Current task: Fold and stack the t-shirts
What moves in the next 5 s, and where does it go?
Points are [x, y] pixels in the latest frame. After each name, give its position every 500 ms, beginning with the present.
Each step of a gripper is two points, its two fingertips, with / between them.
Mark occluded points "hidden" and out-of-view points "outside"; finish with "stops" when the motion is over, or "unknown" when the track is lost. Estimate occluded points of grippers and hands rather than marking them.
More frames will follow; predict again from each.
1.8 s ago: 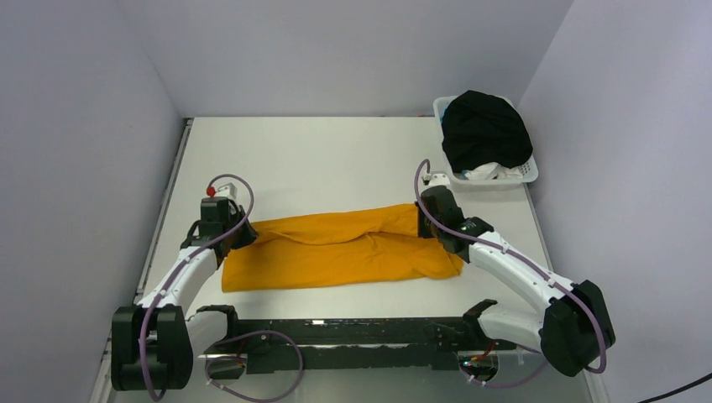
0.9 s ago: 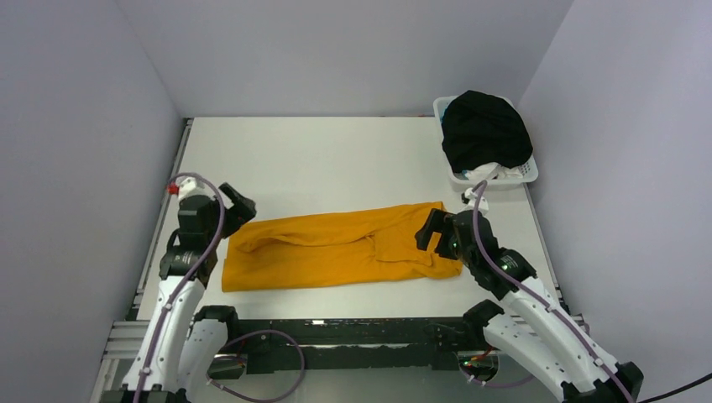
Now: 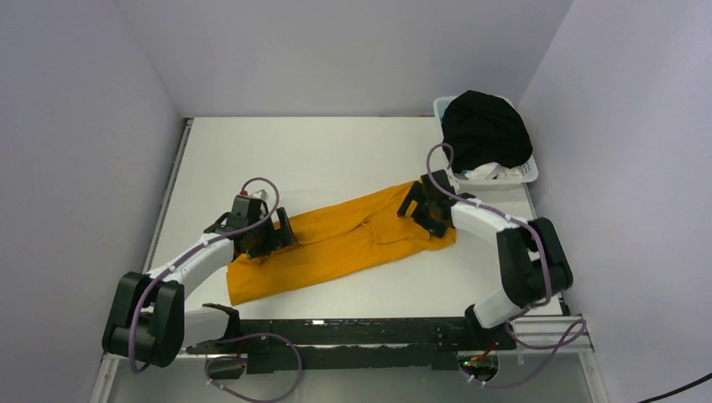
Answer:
orange t-shirt: [340, 240] [350, 217] [354, 212] [355, 213] [355, 213] [355, 213] [355, 215] [354, 218] [351, 220] [350, 203] [349, 190]
robot's left gripper: [271, 252]/[298, 242] [327, 251]/[350, 245] [351, 274]/[375, 277] [351, 260]/[378, 267] [316, 277]/[344, 285] [326, 295]/[338, 297] [325, 300]/[326, 300] [324, 302]/[324, 302] [319, 311]/[319, 311] [331, 244]/[331, 244] [326, 204]/[327, 204]
robot's right gripper: [400, 215]/[425, 230] [368, 145]/[388, 159] [351, 122]/[367, 136] [352, 126]/[370, 137] [376, 167]/[403, 172] [382, 264]/[409, 266] [386, 292]/[407, 295] [393, 302]/[394, 302] [390, 303]/[390, 303] [379, 247]/[379, 247] [376, 202]/[376, 202]

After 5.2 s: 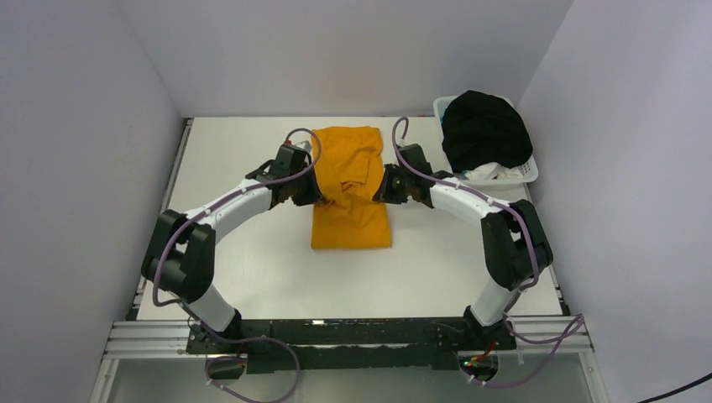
orange t-shirt: [349, 188] [349, 187] [349, 186] [349, 186] [349, 186] [349, 186] [349, 185] [350, 187] [356, 220] [355, 213] [355, 196]
robot's left gripper: [323, 199]/[323, 199] [319, 196]/[320, 196] [310, 192]/[330, 187] [298, 206]/[324, 198] [307, 241]/[325, 235] [314, 243]/[321, 241] [320, 239]/[320, 239] [319, 240]/[319, 240] [312, 279]/[312, 279] [312, 251]/[312, 251] [315, 179]/[315, 179]
robot's right gripper: [375, 198]/[375, 198] [378, 192]/[378, 192] [371, 184]/[386, 188] [375, 194]/[401, 202] [375, 227]/[400, 235] [377, 227]/[399, 235] [375, 231]/[389, 235] [383, 240]/[383, 240] [385, 281]/[385, 281] [389, 247]/[389, 247] [395, 188]/[396, 188]

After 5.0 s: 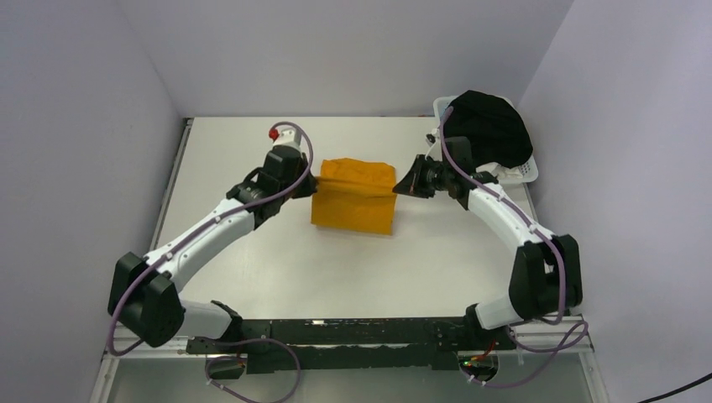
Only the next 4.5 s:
orange t-shirt: [355, 197] [355, 190] [356, 186] [356, 185] [357, 184] [338, 179] [273, 165] [237, 157] [227, 156] [224, 156]
robot's left gripper: [315, 181]/[315, 181] [317, 154]/[317, 154] [322, 153]/[324, 152] [304, 163]/[330, 157] [321, 184]/[328, 182] [315, 180]/[315, 179] [242, 168]/[242, 168] [195, 157]/[195, 157] [179, 149]/[199, 149] [173, 112]/[210, 103]
robot's right gripper: [395, 189]/[395, 189] [394, 165]/[395, 165] [391, 162]/[394, 163] [389, 161]/[410, 170] [397, 171]/[421, 178] [412, 170]/[439, 177] [421, 172]/[451, 179] [427, 171]/[457, 178] [429, 172]/[459, 179] [439, 177]/[469, 187]

